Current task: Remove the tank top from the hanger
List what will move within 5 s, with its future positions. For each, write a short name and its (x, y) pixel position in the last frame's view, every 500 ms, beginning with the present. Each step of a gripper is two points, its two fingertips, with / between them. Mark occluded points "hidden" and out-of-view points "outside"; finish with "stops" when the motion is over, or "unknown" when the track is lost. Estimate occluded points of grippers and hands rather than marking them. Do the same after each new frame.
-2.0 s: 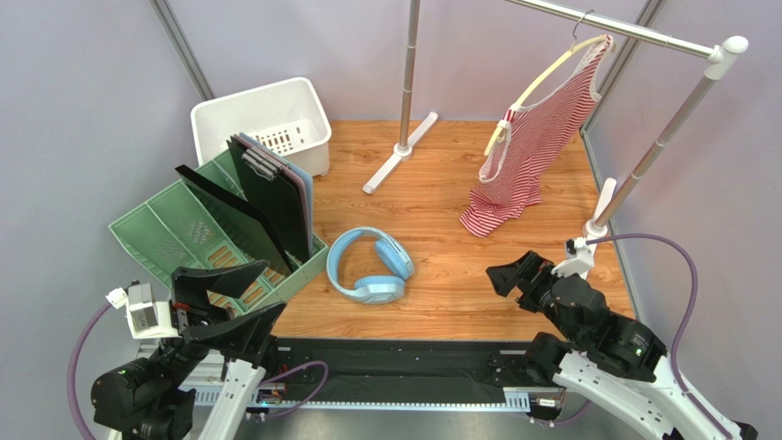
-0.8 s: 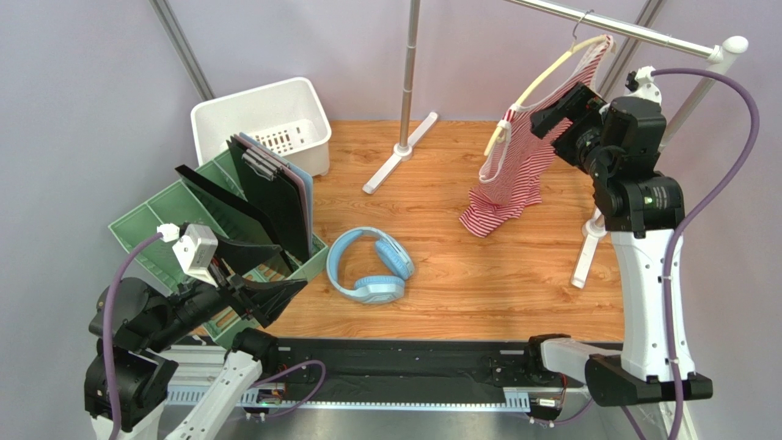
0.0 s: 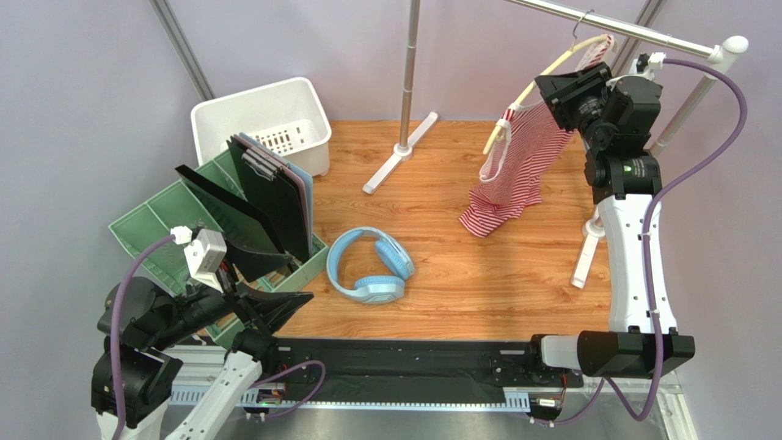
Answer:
red and white striped tank top: (532, 147) (532, 147) (531, 145) (529, 143) (522, 148) (503, 175) (497, 196) (494, 203) (494, 205) (493, 210) (493, 217)
cream clothes hanger: (550, 86) (549, 84) (547, 81) (543, 81) (536, 83) (525, 122) (515, 143) (512, 151) (513, 152) (516, 156) (521, 162)
robot's left gripper: (293, 257)/(312, 289) (296, 259)/(314, 291) (297, 260)/(314, 291) (308, 254)/(323, 279) (338, 238)/(347, 259) (391, 230)/(402, 251) (434, 215)/(445, 239) (455, 212)/(465, 233) (466, 209)/(476, 230) (475, 206)/(482, 221) (475, 216)/(475, 216)
robot's right gripper: (541, 78)/(546, 89) (542, 68)/(545, 77) (536, 68)/(536, 71) (532, 68)/(532, 69) (531, 66)/(531, 66) (519, 108)/(519, 109) (510, 135)/(510, 135) (508, 141)/(508, 141) (509, 143)/(509, 143) (510, 151)/(510, 151) (512, 158)/(512, 158)

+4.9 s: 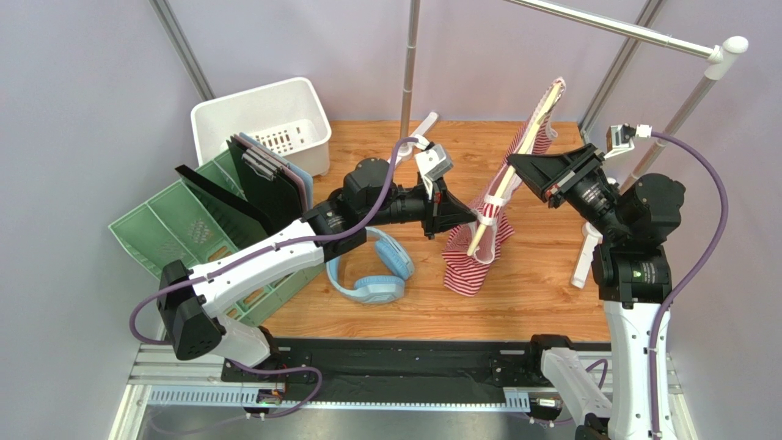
red and white striped tank top: (492, 216) (498, 222) (499, 227) (499, 229) (505, 231) (505, 232) (502, 237) (496, 241) (490, 241) (486, 250) (486, 253)
cream clothes hanger: (519, 161) (536, 164) (542, 164) (545, 163) (540, 169) (532, 172) (523, 178) (509, 188) (499, 214) (487, 238) (493, 233)
robot's left gripper: (476, 217)/(476, 217) (458, 224)/(458, 224) (457, 235)/(457, 235) (459, 243)/(459, 243) (454, 253)/(454, 253) (459, 246)/(459, 246) (448, 243)/(455, 248) (421, 226)/(435, 244) (448, 198)/(462, 216) (444, 198)/(462, 213) (439, 194)/(457, 208)
robot's right gripper: (511, 157)/(511, 157) (525, 158)/(525, 158) (538, 152)/(538, 152) (543, 147)/(543, 147) (546, 145)/(546, 145) (536, 153)/(536, 153) (528, 159)/(528, 159) (512, 170)/(512, 170) (499, 202)/(499, 202) (488, 213)/(488, 213) (496, 205)/(496, 206)

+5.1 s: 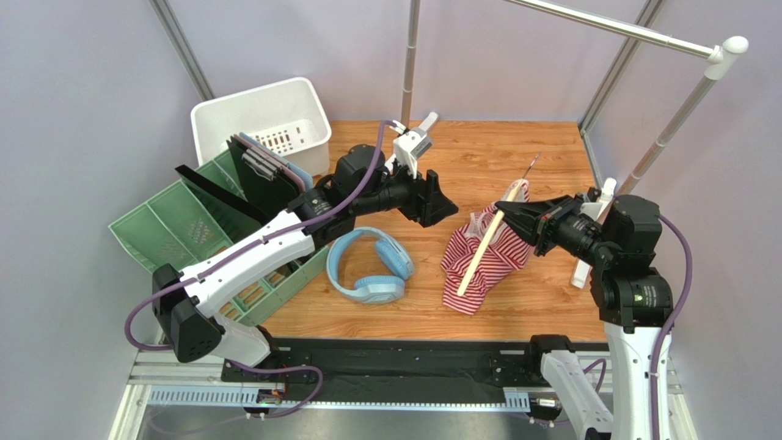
cream clothes hanger: (494, 232) (494, 241) (491, 247) (491, 254) (504, 240) (516, 178) (533, 129) (547, 101) (555, 86) (558, 86) (569, 97)
robot's left gripper: (439, 194)/(458, 208) (482, 196)/(495, 210) (502, 192)/(508, 201) (504, 185)/(504, 185) (471, 181)/(471, 181) (444, 219)/(447, 221) (418, 260)/(423, 269) (392, 279)/(397, 289) stops
robot's right gripper: (497, 206)/(497, 206) (500, 214)/(500, 214) (496, 221)/(496, 221) (496, 226)/(495, 226) (507, 223)/(507, 223) (509, 168)/(509, 168) (522, 109)/(522, 109) (536, 87)/(536, 87) (548, 70)/(548, 70) (555, 66)/(555, 66) (556, 76)/(556, 88)

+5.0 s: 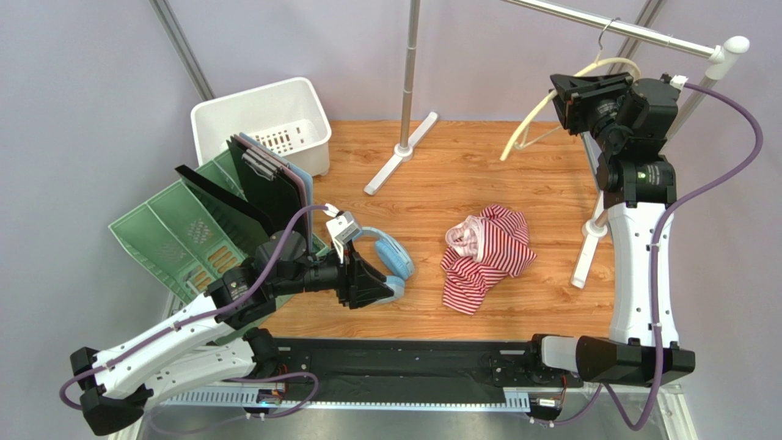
red and white striped tank top: (485, 255) (485, 255) (485, 255) (485, 255) (485, 255) (483, 254) (476, 255) (466, 261) (464, 268) (464, 274) (445, 270)
cream clothes hanger: (569, 98) (575, 102) (591, 108) (587, 93) (593, 104) (582, 103) (568, 99) (577, 91) (572, 87) (573, 93) (570, 100)
robot's left gripper: (386, 279)/(393, 291) (387, 279)/(396, 292) (393, 280)/(402, 293) (394, 279)/(403, 293) (394, 279)/(403, 293) (394, 279)/(404, 295) (400, 263)/(415, 286) (428, 249)/(446, 282) (447, 241)/(467, 272) (462, 250)/(469, 258) (444, 253)/(444, 253)
robot's right gripper: (556, 76)/(556, 88) (545, 115)/(563, 146) (529, 235)/(555, 260) (505, 257)/(519, 288) (498, 251)/(510, 281) (495, 255)/(500, 266) (487, 237)/(487, 237) (471, 237)/(471, 237) (469, 240)/(469, 240) (469, 247)/(469, 247) (480, 244)/(496, 253)

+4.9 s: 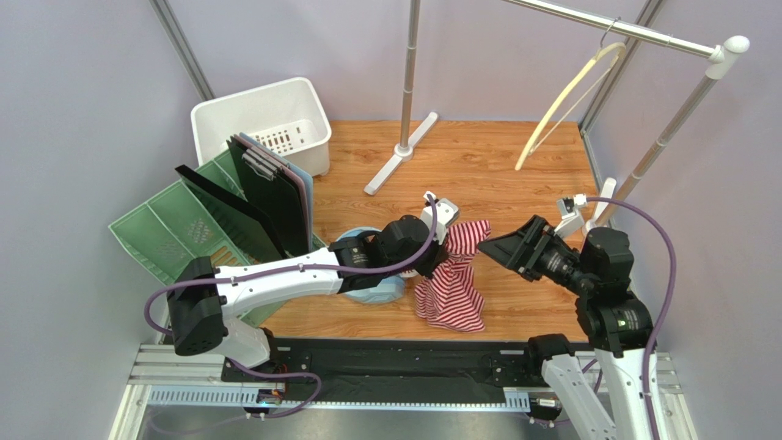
red and white striped tank top: (450, 280) (406, 188) (338, 96) (299, 77) (288, 92) (284, 103) (282, 113) (283, 134) stops
cream clothes hanger: (569, 99) (577, 104) (586, 105) (591, 101) (593, 97) (592, 97) (590, 101) (588, 103) (585, 105) (578, 104) (573, 103)
robot's left gripper: (446, 253)/(446, 253) (398, 168)/(398, 168) (313, 58)/(313, 58) (279, 53)/(279, 53) (276, 69)/(276, 69) (269, 80)/(269, 80) (257, 90)/(270, 84) (251, 87)/(277, 74) (354, 126)/(383, 133) (377, 277)/(393, 299) (361, 300)/(369, 321)
robot's right gripper: (478, 245)/(492, 253) (494, 257)/(513, 265) (498, 250)/(519, 257) (497, 248)/(520, 254) (498, 250)/(521, 255) (498, 251)/(521, 256) (498, 251)/(521, 257) (496, 253)/(520, 259) (494, 254)/(517, 262) (476, 252)/(497, 260) (458, 272)/(470, 279)

